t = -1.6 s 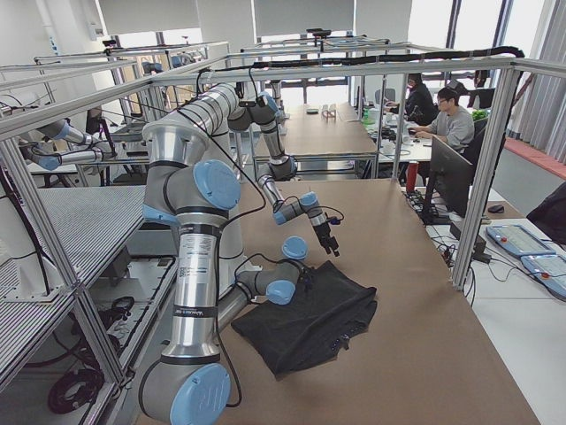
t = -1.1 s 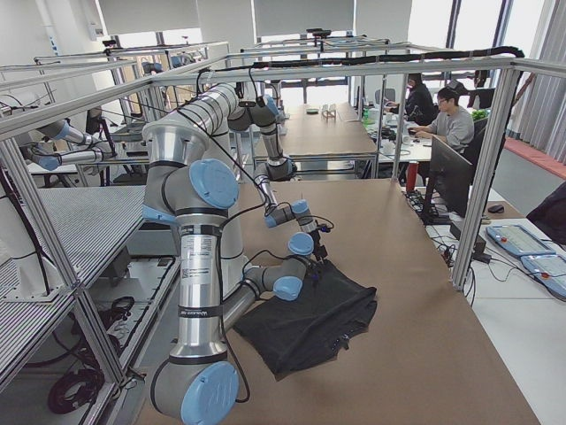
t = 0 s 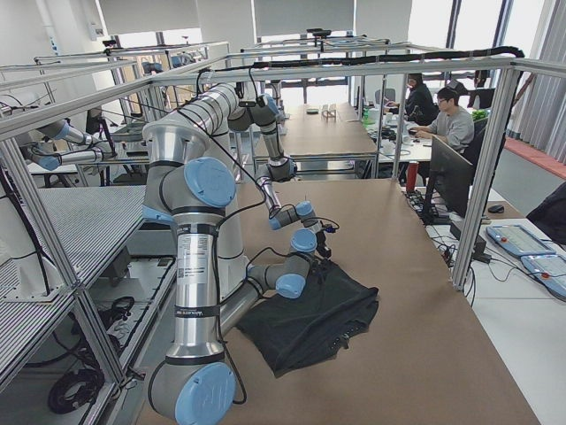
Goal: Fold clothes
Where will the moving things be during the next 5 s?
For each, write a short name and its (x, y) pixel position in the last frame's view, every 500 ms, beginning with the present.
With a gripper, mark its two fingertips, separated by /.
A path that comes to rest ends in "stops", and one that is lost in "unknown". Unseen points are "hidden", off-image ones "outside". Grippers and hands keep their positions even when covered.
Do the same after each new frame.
black garment: (309, 315) (320, 305) (332, 296) (347, 293) (359, 291) stops
left gripper: (319, 284)/(322, 282) (322, 284)/(324, 282) (324, 284)/(327, 282) (326, 285)/(329, 283) (326, 286)/(329, 284) (314, 289)/(320, 289) (304, 292)/(312, 294) (303, 294)/(309, 295) (301, 297)/(307, 297) stops
right gripper: (325, 259)/(328, 259) (342, 250)/(344, 249) (358, 242)/(361, 241) (383, 249)/(386, 248) (404, 254)/(407, 253) (404, 254)/(406, 251) (402, 252)/(405, 249) (396, 249)/(399, 245) (391, 245)/(394, 242) stops

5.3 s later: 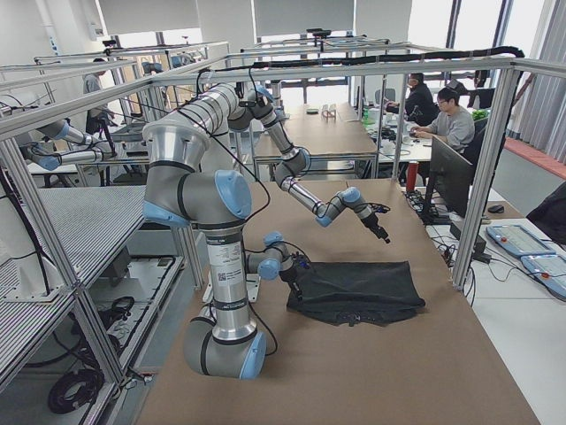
black garment: (356, 292) (352, 294) (348, 297) stops
left gripper: (298, 300)/(302, 299) (291, 303)/(295, 302) (285, 306)/(288, 305) (291, 307)/(294, 307) (307, 308)/(310, 307) (330, 311)/(334, 311) (354, 316)/(358, 315) (354, 313)/(357, 313) (350, 310)/(354, 310) (314, 309)/(319, 312) (278, 309)/(285, 314)

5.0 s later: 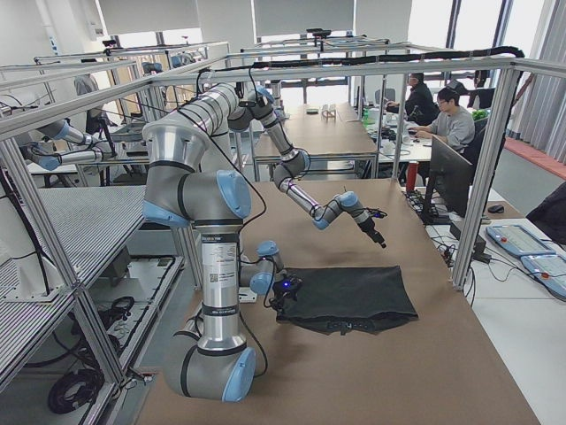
left gripper: (275, 309)/(282, 314) (275, 311)/(281, 316) (274, 313)/(281, 318) (278, 311)/(283, 314) (281, 309)/(285, 310) (283, 312)/(289, 313) (284, 317)/(291, 320) stops

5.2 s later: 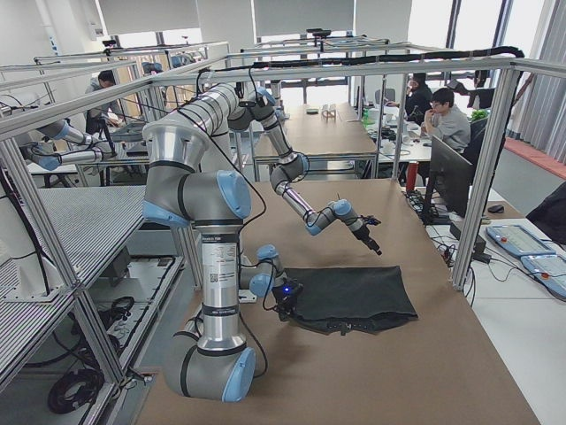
black garment: (348, 299) (347, 299) (346, 299) (345, 298) (345, 298) (344, 298) (349, 297) (358, 297) (368, 297) (378, 299) (382, 301)
left gripper: (286, 316)/(288, 317) (285, 311)/(288, 311) (284, 305)/(287, 306) (284, 303)/(287, 304) (284, 303)/(287, 304) (284, 303)/(287, 304) (299, 301)/(302, 302) (330, 297)/(333, 298) (361, 294)/(364, 295) (389, 302)/(392, 303) (400, 311)/(406, 312)
right gripper: (378, 255)/(381, 252) (350, 253)/(356, 251) (322, 251)/(331, 249) (305, 252)/(314, 250) (295, 254)/(301, 253) (285, 256)/(289, 255) (297, 256)/(299, 255) (331, 253)/(333, 252) (364, 249)/(367, 248) (391, 254)/(394, 253) (404, 255)/(407, 253)

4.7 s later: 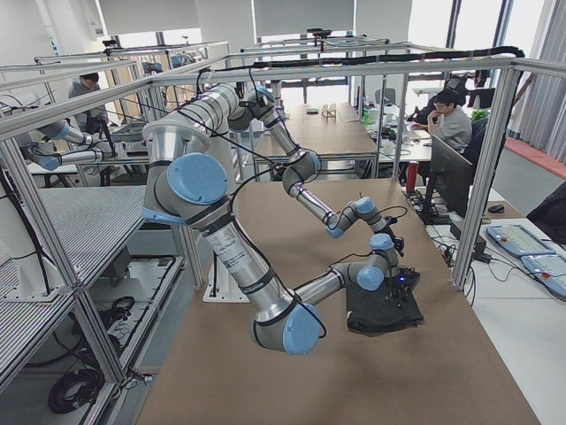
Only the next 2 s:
left gripper: (398, 306)/(402, 306) (402, 314)/(408, 314) (413, 334)/(420, 335) (449, 365)/(454, 362) (488, 399)/(493, 390)
right gripper: (401, 256)/(403, 255) (406, 254)/(409, 251) (398, 243)/(401, 239) (384, 218)/(388, 216) (369, 191)/(374, 191)

